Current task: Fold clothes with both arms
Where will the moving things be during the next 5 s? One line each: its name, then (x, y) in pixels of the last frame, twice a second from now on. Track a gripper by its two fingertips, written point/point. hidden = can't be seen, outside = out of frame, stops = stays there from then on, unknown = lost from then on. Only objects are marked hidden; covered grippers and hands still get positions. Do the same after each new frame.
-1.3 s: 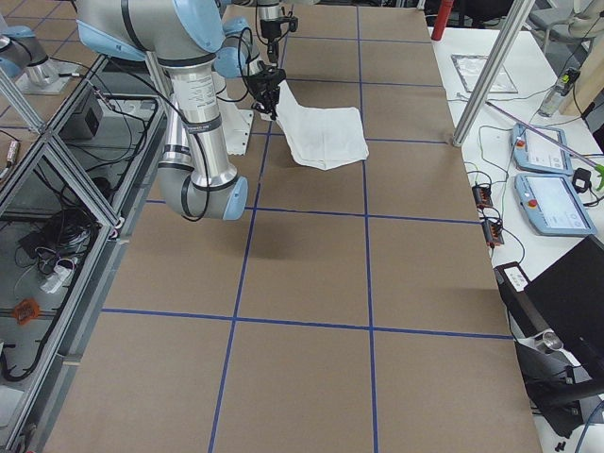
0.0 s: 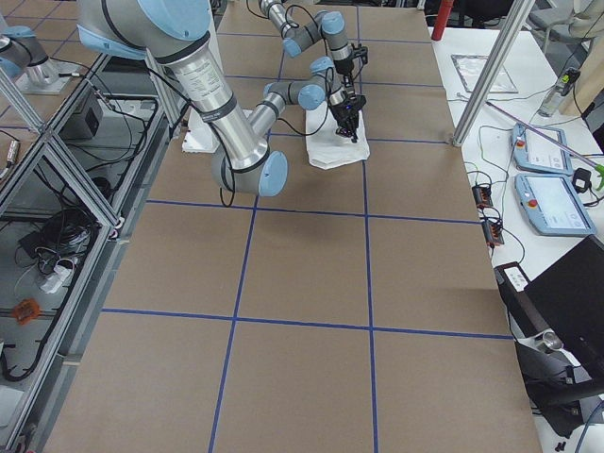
robot's left gripper: (354, 100)/(354, 100) (359, 96)/(356, 104) (348, 96)/(343, 107) (352, 101)/(350, 113) (384, 89)/(385, 102) (393, 80)/(391, 93) (391, 79)/(389, 91) (389, 76)/(387, 88) (387, 74)/(384, 85) (379, 70)/(375, 81) (357, 41)/(349, 52)
robot's right gripper: (358, 143)/(357, 144) (368, 136)/(360, 146) (367, 134)/(359, 149) (365, 134)/(357, 150) (359, 133)/(351, 148) (345, 129)/(335, 144) (332, 135)/(322, 148) (351, 139)/(341, 151) (396, 154)/(386, 167) (403, 146)/(396, 161) (388, 167)/(387, 186)

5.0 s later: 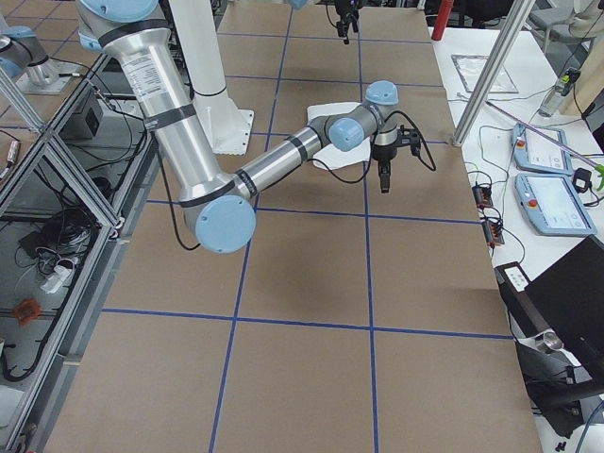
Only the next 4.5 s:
robot's left gripper: (357, 39)/(349, 50) (348, 9)/(341, 18) outside/(340, 6) outside outside outside outside outside stops
robot's right gripper: (387, 168)/(387, 187) (361, 228)/(368, 254) (312, 293)/(314, 326) (302, 301)/(301, 335) stops

